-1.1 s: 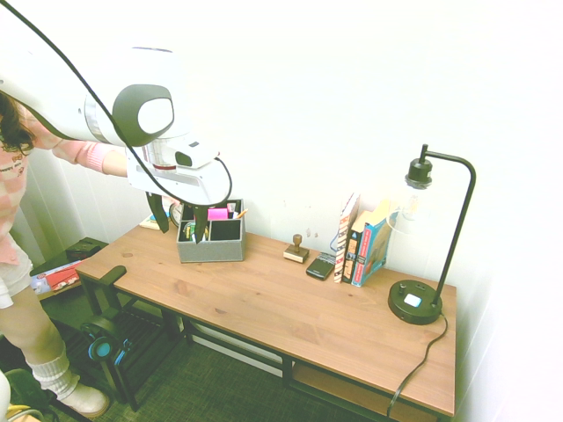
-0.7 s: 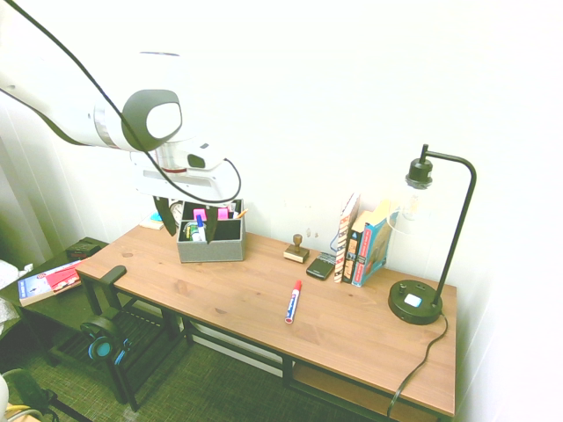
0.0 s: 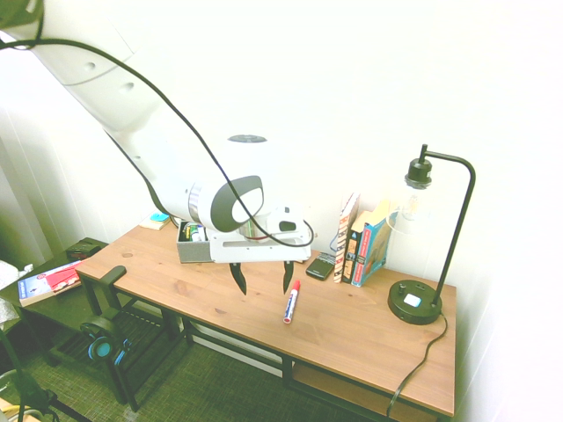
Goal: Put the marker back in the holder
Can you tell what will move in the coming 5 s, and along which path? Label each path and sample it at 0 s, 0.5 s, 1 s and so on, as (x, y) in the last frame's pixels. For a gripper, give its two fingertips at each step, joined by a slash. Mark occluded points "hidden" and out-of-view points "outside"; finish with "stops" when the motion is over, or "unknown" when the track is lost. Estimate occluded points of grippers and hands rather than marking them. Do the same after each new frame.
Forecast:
red-capped marker: (292, 302) (292, 302) (292, 302) (291, 300) (284, 287) (240, 234) (204, 216) (216, 225) (216, 233) (216, 238) (216, 239)
gripper: (282, 287)/(246, 288) (299, 307)/(265, 306) (300, 307)/(271, 306) (293, 312)/(278, 311) (288, 302)/(283, 302) (231, 236)/(228, 234) (194, 215)/(193, 213) (204, 220)/(203, 218) (209, 224)/(208, 222) (210, 214)/(205, 206) (216, 190)/(193, 179)

